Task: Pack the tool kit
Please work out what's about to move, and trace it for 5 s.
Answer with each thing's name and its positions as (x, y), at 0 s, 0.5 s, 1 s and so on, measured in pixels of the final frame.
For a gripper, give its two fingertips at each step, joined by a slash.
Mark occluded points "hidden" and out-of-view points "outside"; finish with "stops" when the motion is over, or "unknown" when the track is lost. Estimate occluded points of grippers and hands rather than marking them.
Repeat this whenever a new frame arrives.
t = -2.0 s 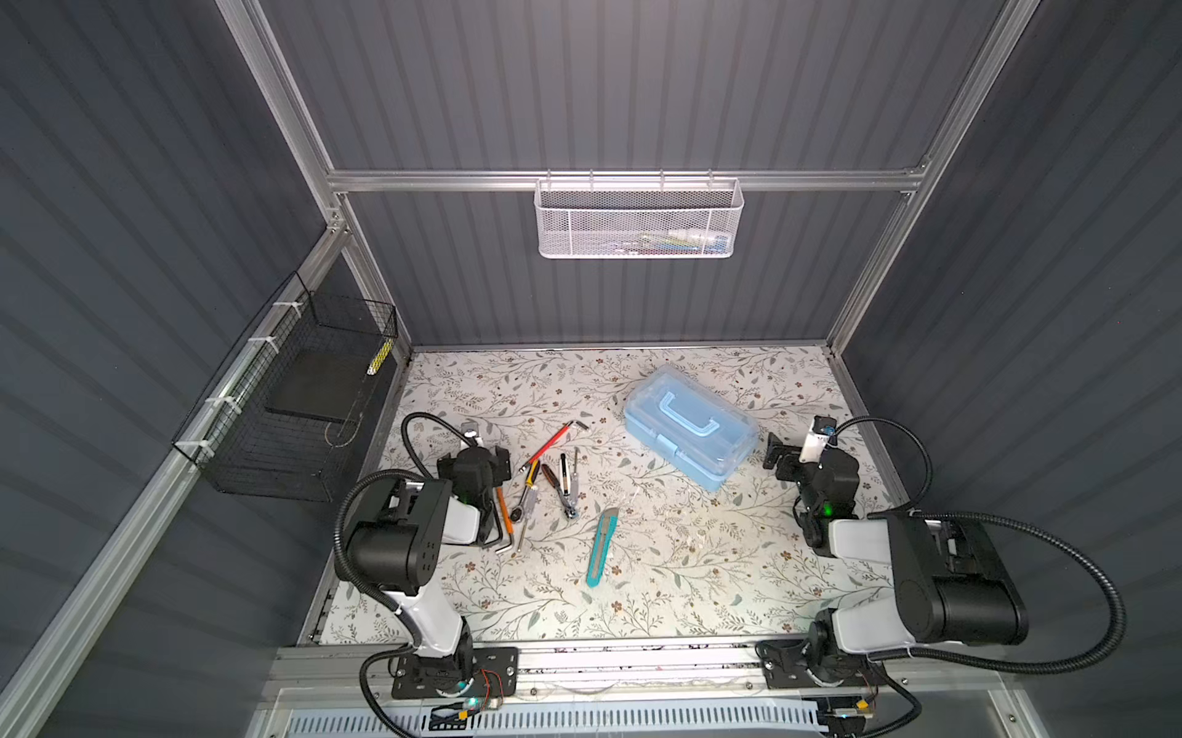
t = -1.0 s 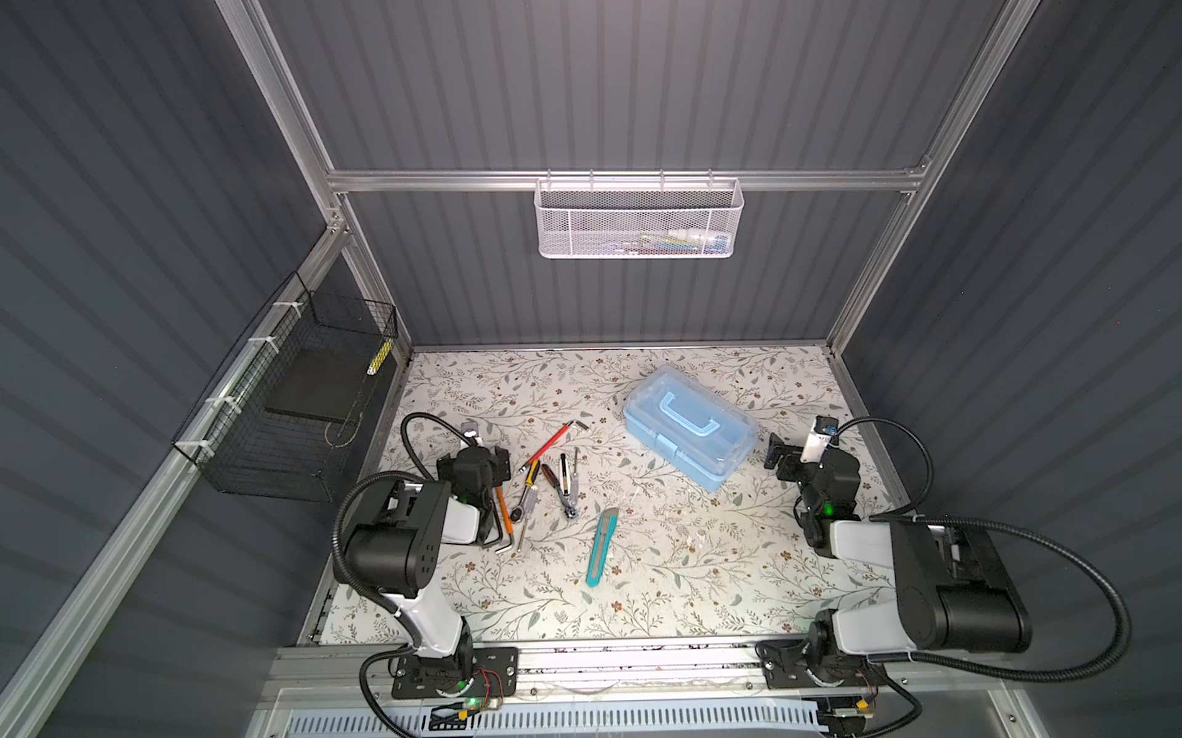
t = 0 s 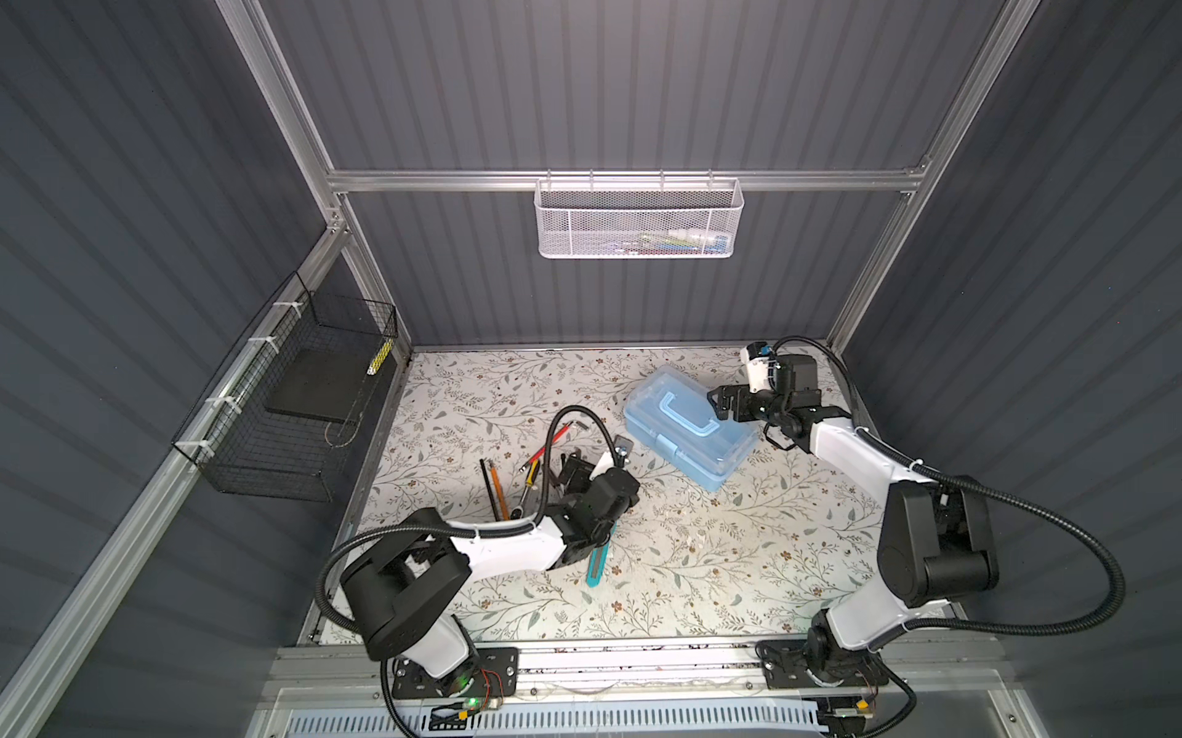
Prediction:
blue toolbox with clear lid: (691, 428) (691, 427) (691, 426) (702, 439) (713, 448) stops
robot's left gripper: (578, 451)/(620, 469) (619, 454)/(656, 480) (630, 447)/(667, 473) (632, 445)/(668, 471) (627, 453)/(663, 481) (636, 453)/(669, 485) (642, 455)/(672, 487) (645, 445)/(676, 474) (645, 440)/(675, 467) (649, 438)/(679, 463) (647, 436)/(679, 457)
robot's right gripper: (710, 393)/(746, 388) (694, 409)/(728, 397) (697, 413)/(726, 404) (711, 429)/(741, 425) (718, 442)/(758, 445) (717, 427)/(758, 431) (712, 430)/(748, 431) (713, 430)/(745, 430) (713, 431)/(745, 429) (716, 427)/(747, 426) (714, 422)/(746, 418)

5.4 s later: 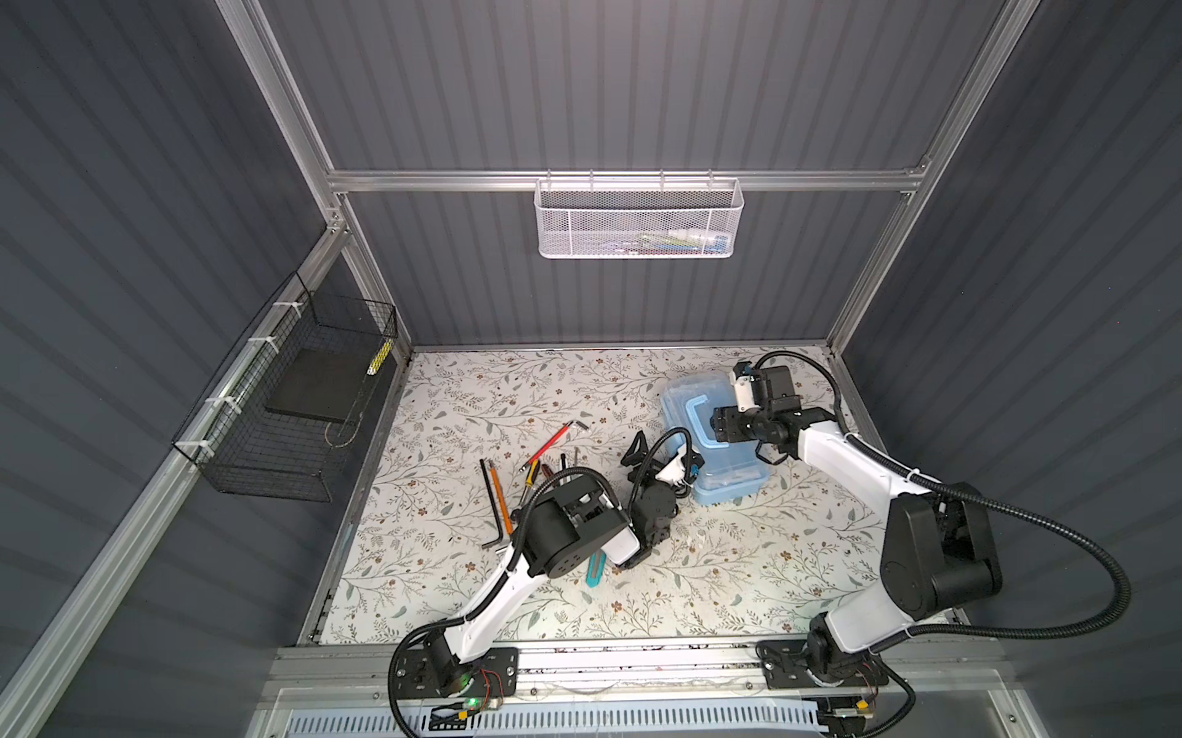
robot's left gripper: (643, 433)/(675, 451) (640, 442)/(673, 461) (638, 447)/(670, 469) (636, 444)/(670, 470) (634, 447)/(673, 471) (612, 431)/(655, 448) (625, 426)/(668, 444) (615, 439)/(657, 455) (610, 442)/(652, 456) (599, 451)/(641, 464) (592, 452)/(634, 462)

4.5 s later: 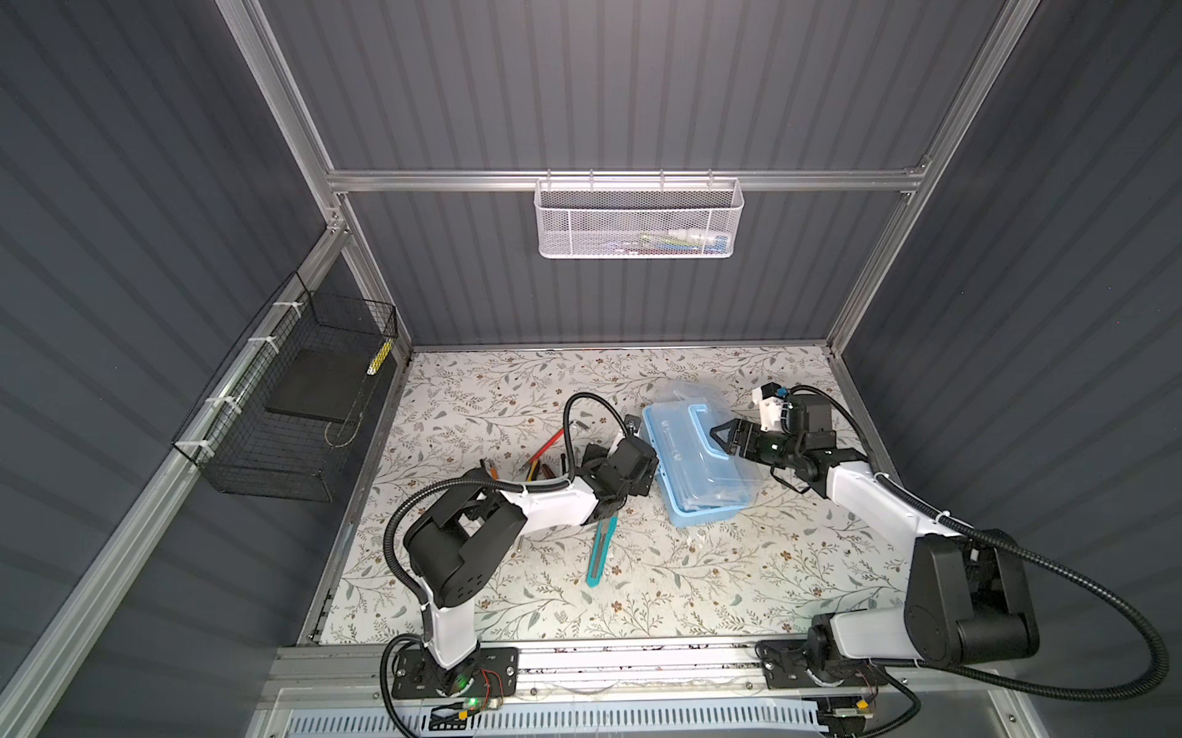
robot's left gripper: (599, 451)/(641, 464) (592, 452)/(634, 462) (594, 447)/(637, 455) (609, 435)/(652, 442) (647, 431)/(685, 433) (669, 445)/(703, 444) (682, 438)/(713, 435) (687, 431)/(718, 428) (695, 415)/(727, 412) (714, 416)/(747, 415) (659, 429)/(697, 428)
robot's right gripper: (714, 432)/(737, 437) (720, 433)/(740, 441) (724, 434)/(741, 443) (724, 435)/(741, 445) (724, 437)/(742, 447) (722, 437)/(740, 447) (720, 436)/(740, 447) (725, 433)/(754, 446) (748, 426)/(782, 439) (771, 424)/(805, 439) (725, 447)/(760, 456)

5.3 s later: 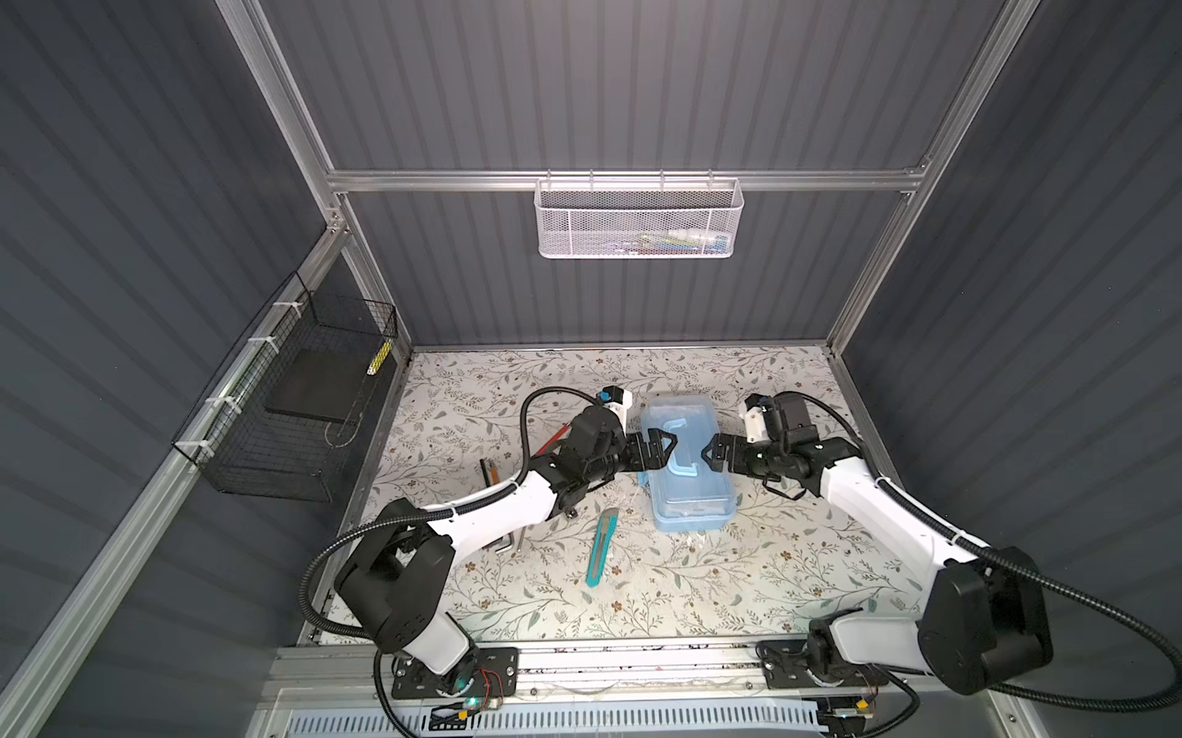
robot's left gripper: (637, 442)/(675, 439) (623, 454)/(660, 450) (617, 457)/(654, 452) (618, 457)/(655, 452) (634, 453)/(667, 448) (649, 457)/(679, 449) (660, 453)/(690, 445) (677, 436)/(707, 429) (693, 424)/(722, 416) (710, 409)/(740, 402) (714, 407)/(745, 399)
robot's right gripper: (704, 451)/(742, 457) (690, 445)/(729, 448) (684, 443)/(718, 442) (685, 443)/(717, 442) (691, 444)/(720, 447) (691, 443)/(717, 448) (691, 441)/(719, 447) (708, 429)/(746, 434) (746, 424)/(785, 430) (759, 443)/(780, 445) (739, 456)/(777, 457)

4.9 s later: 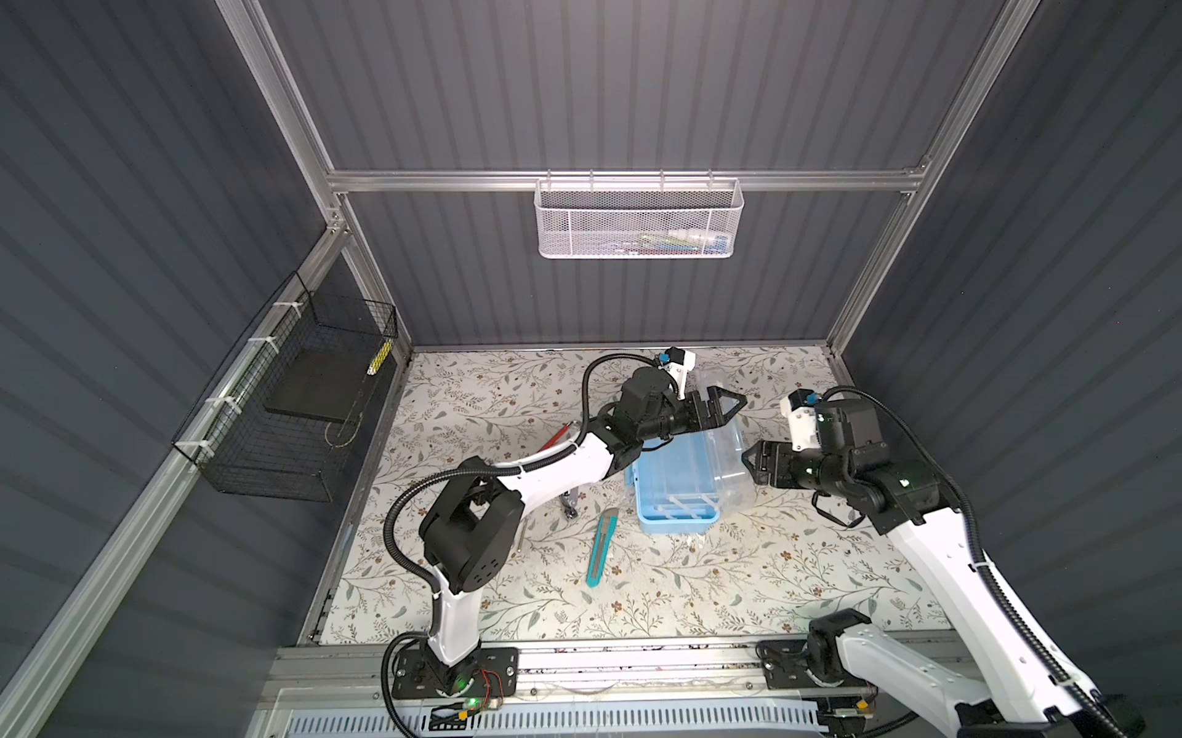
blue toolbox with clear lid: (691, 459) (693, 459) (696, 458) (698, 458) (709, 456) (717, 461) (720, 463) stops
robot's left gripper: (713, 407)/(745, 399) (717, 405)/(750, 397) (717, 404)/(750, 395) (715, 404)/(748, 395) (672, 404)/(706, 395) (632, 442)/(667, 433) (623, 464)/(659, 455) (644, 480)/(680, 472) (643, 473)/(680, 466) (598, 481)/(638, 474) (583, 512)/(628, 512)
robot's right gripper: (742, 455)/(777, 457) (725, 455)/(768, 455) (712, 453)/(756, 452) (723, 450)/(764, 449) (746, 458)/(789, 461) (766, 453)/(816, 459) (752, 454)/(797, 459) (747, 449)/(790, 455) (744, 447)/(787, 454) (724, 449)/(764, 453) (719, 446)/(759, 450)

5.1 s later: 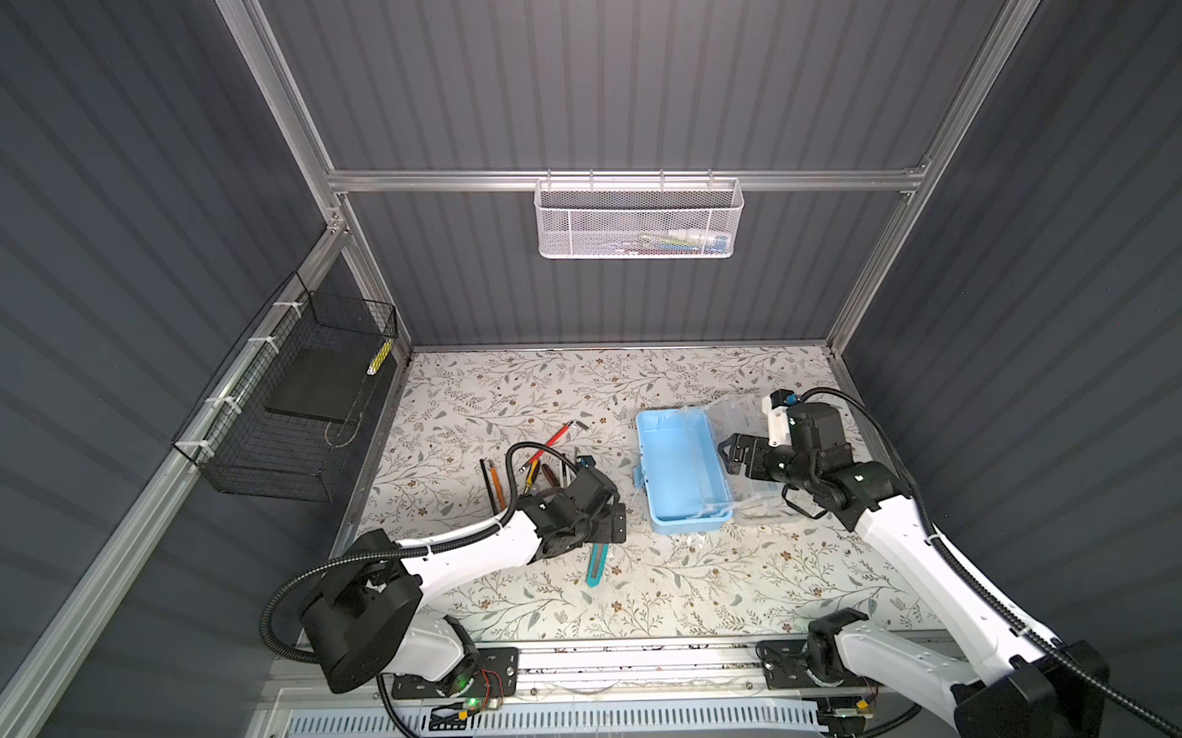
robot's left gripper: (579, 519)/(623, 520) (580, 545)/(618, 550) (593, 544)/(612, 547) (600, 543)/(609, 544) (593, 546)/(612, 548) (593, 546)/(622, 550) (601, 549)/(621, 552) (597, 547)/(619, 550) (594, 547)/(609, 550) (594, 550)/(608, 552) (611, 520)/(625, 522)

